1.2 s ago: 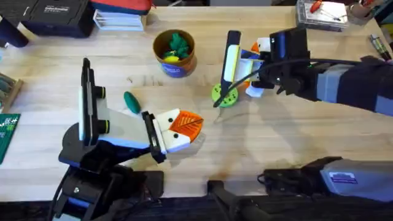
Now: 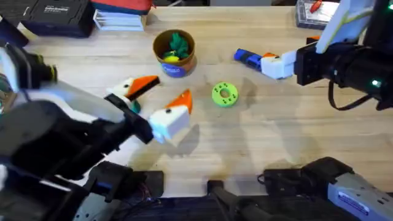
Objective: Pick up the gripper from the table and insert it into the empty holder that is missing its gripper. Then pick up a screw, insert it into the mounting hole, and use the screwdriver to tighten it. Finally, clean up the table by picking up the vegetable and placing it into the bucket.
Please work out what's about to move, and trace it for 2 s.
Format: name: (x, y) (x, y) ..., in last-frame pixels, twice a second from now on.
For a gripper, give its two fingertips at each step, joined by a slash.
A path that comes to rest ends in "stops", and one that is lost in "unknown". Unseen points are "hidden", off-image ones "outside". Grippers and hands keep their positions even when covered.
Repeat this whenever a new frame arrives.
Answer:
dark green toy vegetable: (132, 103) (132, 103) (132, 103) (136, 88) (143, 63)
left gripper: (158, 79)/(189, 90) (125, 93)/(162, 83) (121, 111)/(149, 94) (129, 99)/(149, 84) (141, 70)/(153, 59)
right gripper: (302, 41)/(264, 56) (302, 45)/(264, 60) (302, 50)/(264, 64) stops

